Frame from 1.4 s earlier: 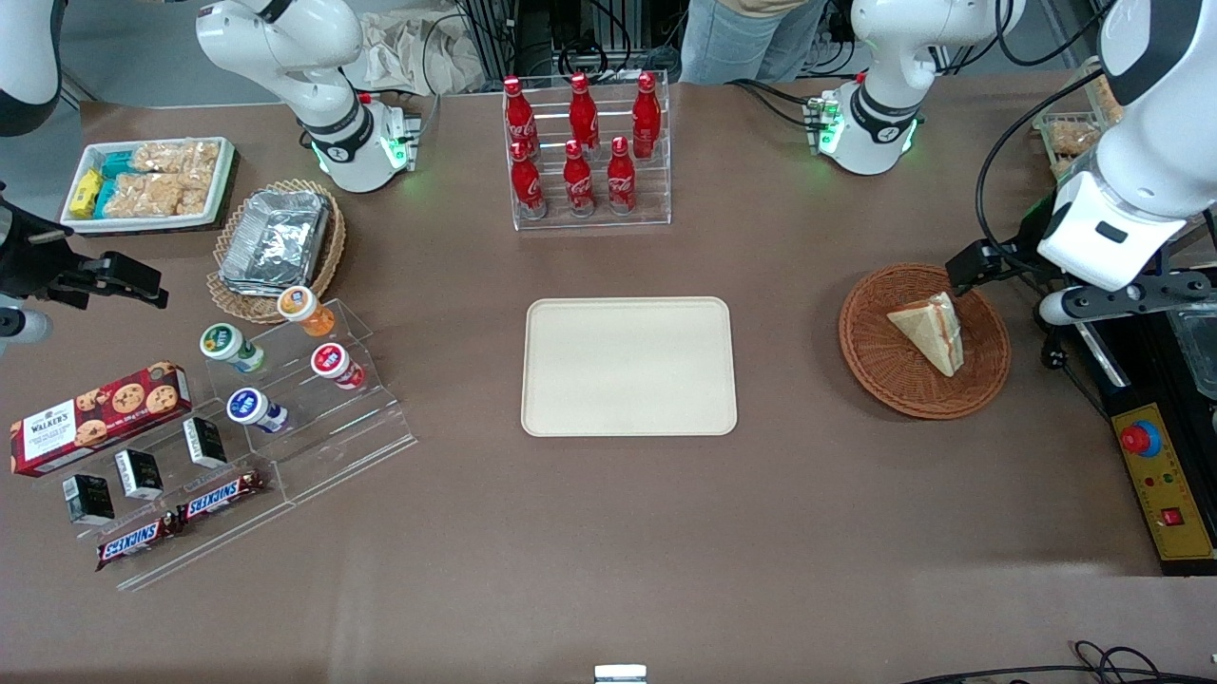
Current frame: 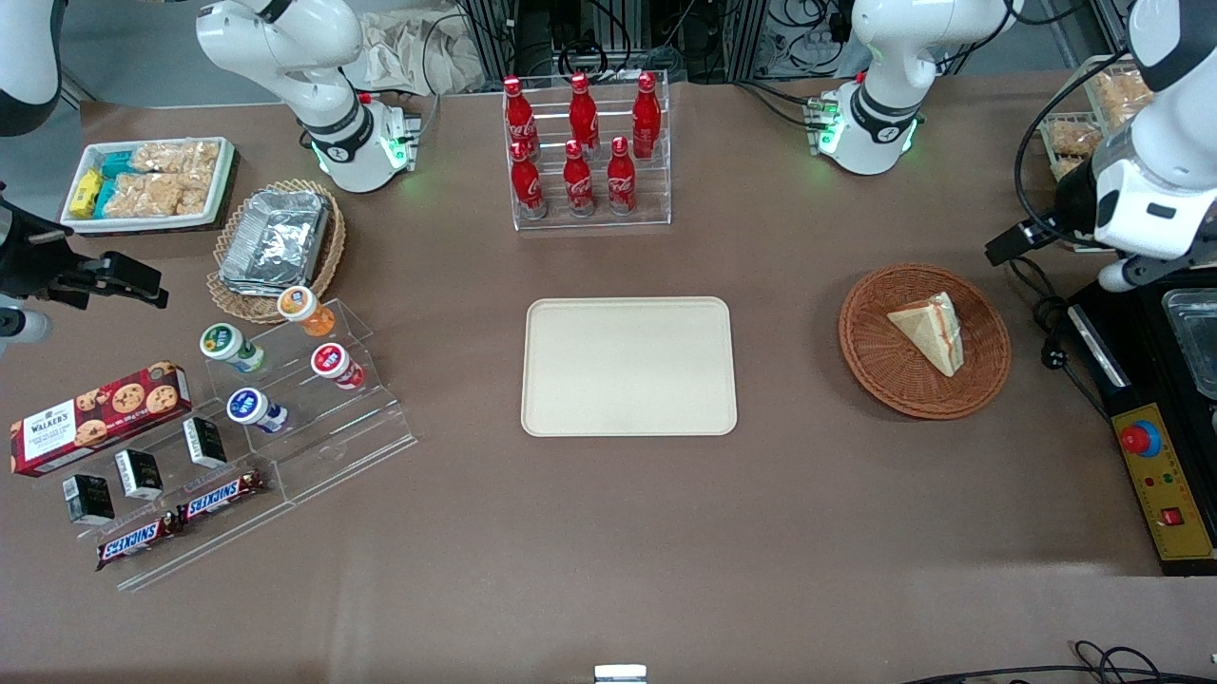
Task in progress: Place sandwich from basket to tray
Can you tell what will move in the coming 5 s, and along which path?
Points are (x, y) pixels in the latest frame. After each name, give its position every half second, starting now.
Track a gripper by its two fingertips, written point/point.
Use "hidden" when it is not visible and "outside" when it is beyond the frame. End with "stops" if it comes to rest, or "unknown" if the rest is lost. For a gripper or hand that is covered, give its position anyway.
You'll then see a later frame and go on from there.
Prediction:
triangular sandwich: (932, 331) (932, 331) (932, 331) (932, 331) (932, 331) (932, 331) (932, 331) (933, 333) (938, 331) (959, 313) (945, 302)
gripper: (992, 262)/(1052, 233) (983, 264)/(1029, 228) (971, 283)/(1013, 248) (958, 300)/(994, 267) (943, 314)/(977, 282) (931, 325)/(964, 294) (923, 332)/(955, 301) (923, 331)/(944, 310) (933, 325)/(940, 318) (965, 299)/(972, 294) (940, 282)/(950, 278)

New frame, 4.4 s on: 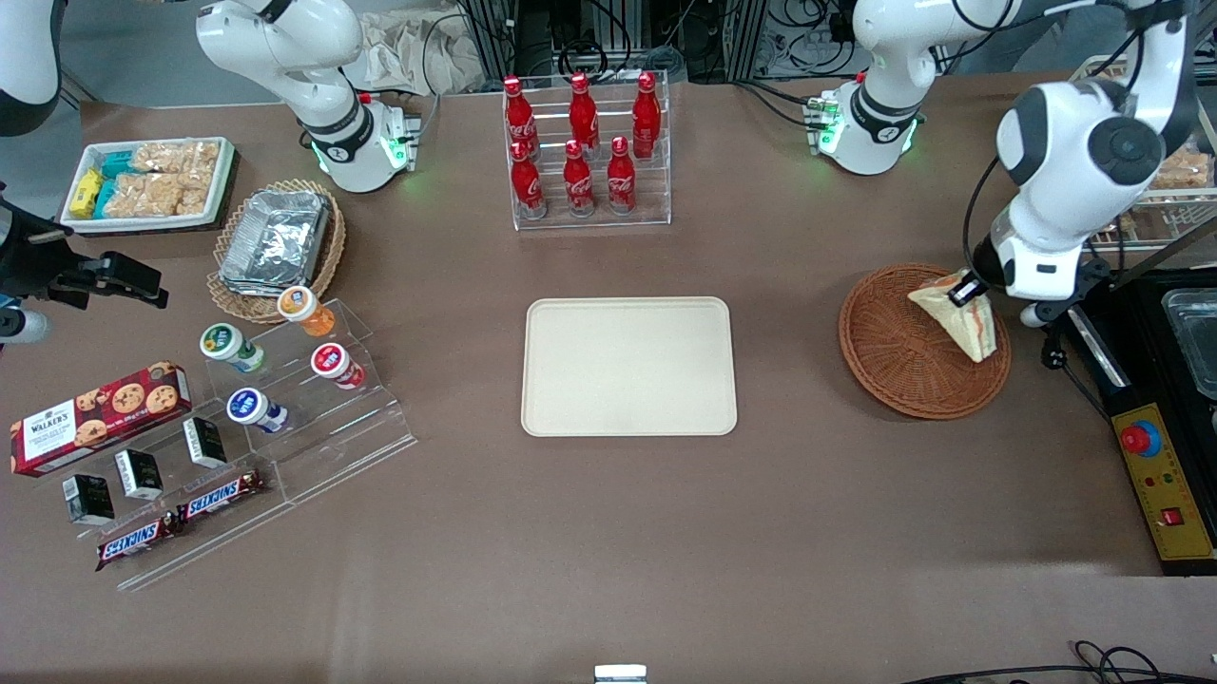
triangular sandwich: (958, 315) (960, 304) (862, 295) (806, 305) (750, 315) (706, 326) (699, 339) stops
gripper: (957, 303)/(965, 297) (958, 283)/(967, 279) (858, 270)/(870, 270) (750, 263)/(761, 267) (724, 283)/(734, 286) (713, 309)/(722, 310) (702, 325)/(711, 325) (700, 331)/(712, 330) (683, 335)/(728, 331) (682, 338)/(737, 331) (760, 363)/(822, 348)

